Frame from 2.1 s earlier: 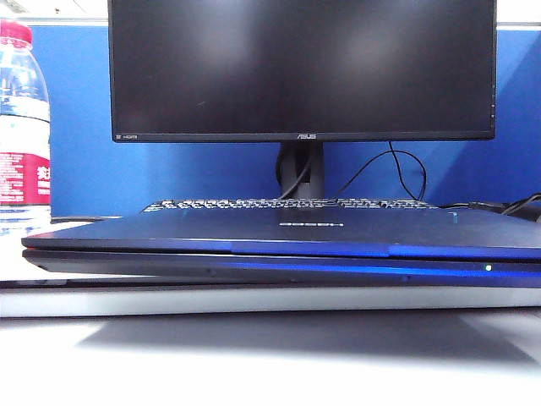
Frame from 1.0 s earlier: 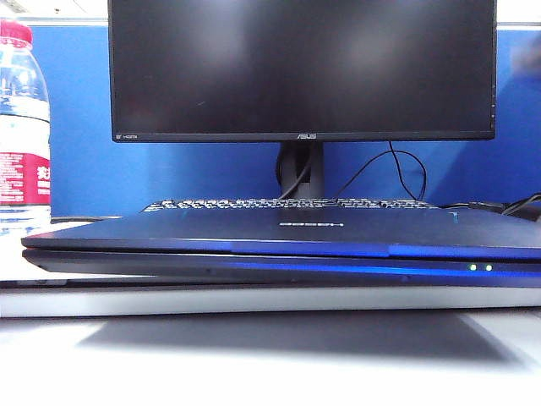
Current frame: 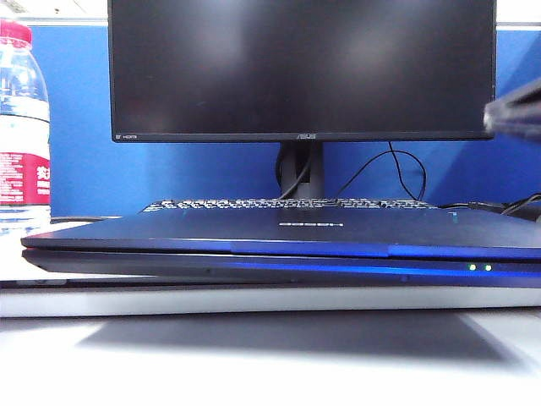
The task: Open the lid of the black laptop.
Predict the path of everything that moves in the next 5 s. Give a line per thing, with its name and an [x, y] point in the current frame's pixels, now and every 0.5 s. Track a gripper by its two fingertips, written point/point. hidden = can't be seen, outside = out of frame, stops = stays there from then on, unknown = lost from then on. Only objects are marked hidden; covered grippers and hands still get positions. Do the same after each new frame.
right gripper: [485, 109]/[487, 125] [477, 150]/[480, 165] [466, 207]/[469, 222] [452, 257]/[457, 270] [458, 251]/[462, 263] [465, 260]/[470, 273] [464, 254]/[468, 266] [464, 254]/[467, 266] [470, 242]/[473, 254] [468, 237]/[471, 249] [467, 235]/[471, 248]

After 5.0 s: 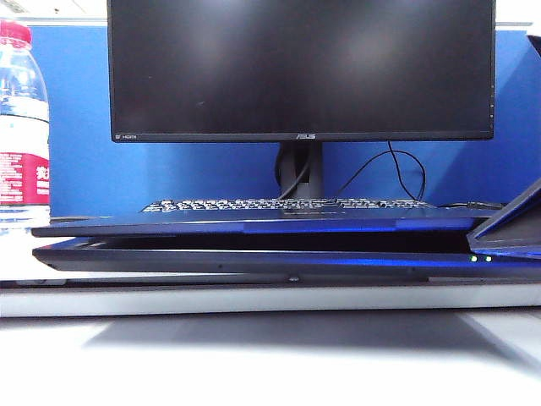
black laptop: [308, 240] [308, 240] [308, 240] [308, 239] [308, 237] [308, 237] [308, 237] [308, 237] [308, 236] [308, 232] [308, 221]
left gripper: outside [13, 164]/[11, 176] [19, 210]/[17, 219] [23, 214]/[21, 223] [18, 221]/[15, 231] [30, 200]/[28, 210] [31, 211]/[28, 221] [36, 212]/[33, 222] [45, 222]/[43, 232] [53, 218]/[50, 227] [60, 190]/[57, 199]
right gripper: [467, 235]/[471, 248] [467, 235]/[471, 248] [466, 234]/[471, 247] [466, 232]/[470, 245] [463, 222]/[466, 235] [462, 220]/[466, 233] [462, 220]/[466, 233] [461, 219]/[465, 232] [461, 218]/[464, 230] [460, 212]/[463, 224] [458, 196]/[460, 207]

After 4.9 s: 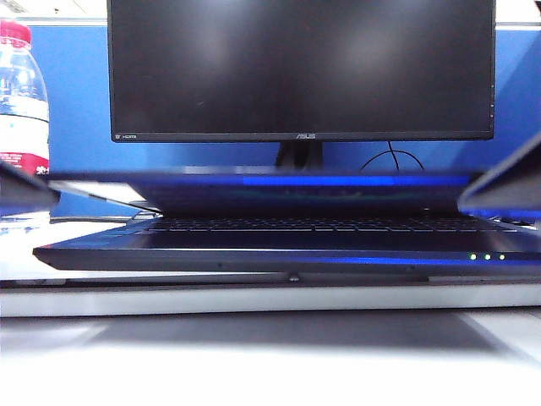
black laptop: [308, 222] [308, 208] [309, 198] [311, 199] [311, 196] [311, 195] [311, 189] [311, 179] [311, 167] [311, 160] [309, 165]
left gripper: [59, 194]/[57, 203] [64, 166]/[62, 175] [61, 139]/[59, 150] [67, 132]/[65, 143] [60, 168]/[58, 178] [70, 145]/[69, 156] [75, 125]/[74, 136] [77, 106]/[76, 116] [81, 80]/[80, 89] [74, 41]/[73, 49] [55, 22]/[53, 26]
right gripper: [458, 200]/[461, 211] [454, 172]/[458, 182] [456, 146]/[459, 155] [463, 145]/[465, 155] [465, 139]/[467, 149] [465, 138]/[467, 148] [465, 128]/[466, 138] [465, 108]/[466, 118] [468, 81]/[470, 91] [477, 65]/[477, 74] [475, 75]/[476, 83]

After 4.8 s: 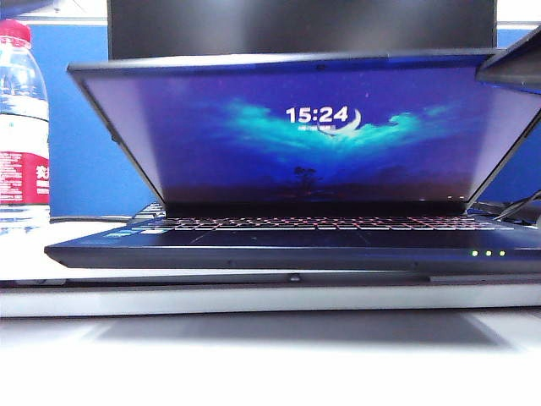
black laptop: [309, 163] [309, 167] [309, 167] [309, 167] [309, 167] [310, 165] [310, 161] [311, 152] [311, 146] [311, 143] [311, 142]
left gripper: [56, 0]/[54, 2] [53, 54]/[51, 61] [71, 96]/[69, 106] [114, 126]/[112, 138] [138, 125]/[136, 135] [149, 109]/[148, 118] [157, 84]/[155, 94] [161, 64]/[160, 73] [158, 55]/[157, 64] [155, 54]/[155, 62] [166, 60]/[165, 69]
right gripper: [476, 71]/[477, 79] [475, 80]/[475, 89] [474, 81]/[475, 90] [474, 80]/[475, 90] [474, 80]/[475, 90] [475, 77]/[476, 87] [478, 69]/[479, 78] [496, 47]/[497, 56] [513, 21]/[515, 29] [527, 0]/[528, 6] outside

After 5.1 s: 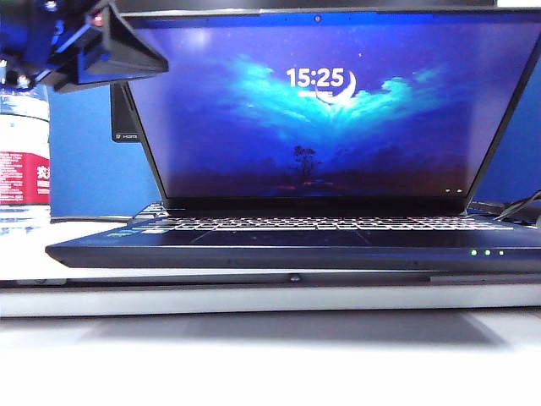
black laptop: [311, 141] [311, 139] [311, 139] [311, 137] [311, 137] [311, 138] [311, 140] [311, 142] [311, 145] [311, 149] [311, 153]
left gripper: [167, 62]/[167, 70] [172, 45]/[172, 54] [173, 37]/[173, 46] [174, 17]/[174, 26] [179, 25]/[179, 33] [182, 16]/[182, 24] [188, 17]/[188, 25] [190, 29]/[189, 37] [174, 35]/[173, 43] [183, 43]/[182, 51] [193, 59]/[192, 66]
right gripper: outside [479, 25]/[481, 33] [463, 30]/[465, 38] [482, 8]/[483, 17] [443, 29]/[444, 37] [434, 32]/[435, 40] [424, 20]/[426, 27] [414, 34]/[416, 41] [413, 32]/[414, 39] [407, 39]/[409, 46] [406, 51]/[408, 58]

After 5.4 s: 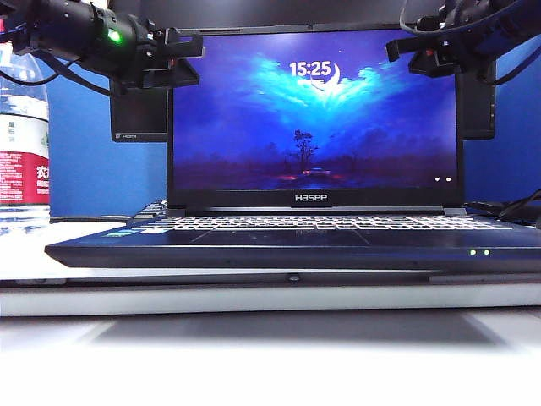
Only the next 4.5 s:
left gripper: [199, 76]/[198, 83] [202, 71]/[200, 79] [194, 53]/[192, 62] outside outside outside outside outside [22, 117]/[22, 127] [23, 117]/[22, 127]
right gripper: [408, 65]/[410, 72] [418, 56]/[420, 63] outside outside outside outside outside outside outside outside

